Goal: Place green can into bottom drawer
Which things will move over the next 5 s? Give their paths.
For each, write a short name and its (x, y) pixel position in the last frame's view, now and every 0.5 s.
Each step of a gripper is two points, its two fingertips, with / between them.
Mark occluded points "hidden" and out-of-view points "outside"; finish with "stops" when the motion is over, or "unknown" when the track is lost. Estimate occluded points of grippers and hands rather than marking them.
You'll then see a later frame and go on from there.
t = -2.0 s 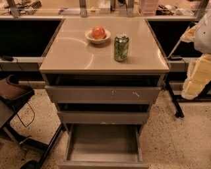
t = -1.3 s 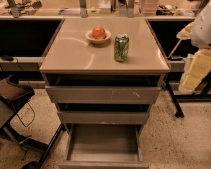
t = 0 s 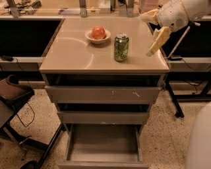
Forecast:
green soda can: (121, 48) (121, 48) (121, 48) (121, 48) (121, 48) (121, 48) (121, 48) (121, 48) (121, 48) (121, 48) (126, 48)
robot gripper: (149, 54)/(139, 18) (147, 52)/(140, 16) (144, 52)/(140, 19) (141, 54)/(140, 25) (137, 55)/(139, 31) (134, 57)/(135, 33) (133, 58)/(134, 34) (126, 59)/(125, 35) (122, 60)/(121, 37) (117, 57)/(119, 40) (120, 54)/(123, 41)

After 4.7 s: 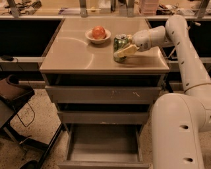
green soda can: (121, 48) (129, 47) (147, 51) (163, 56) (161, 60) (160, 70) (151, 97) (139, 123) (135, 130) (130, 133) (120, 138)
robot gripper: (115, 55)/(118, 42) (123, 54)/(126, 41) (140, 59)/(144, 44) (154, 65)/(159, 48) (153, 69)/(158, 52) (150, 78)/(156, 62) (142, 104)/(147, 90) (131, 129)/(137, 118) (127, 135)/(132, 124) (123, 138)/(128, 128) (114, 143)/(118, 133)

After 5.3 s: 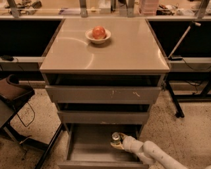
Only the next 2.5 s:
robot gripper: (111, 144)/(115, 135) (110, 148)/(114, 139) (110, 148)/(114, 139) (110, 148)/(114, 139) (110, 148)/(114, 138) (110, 148)/(115, 137)

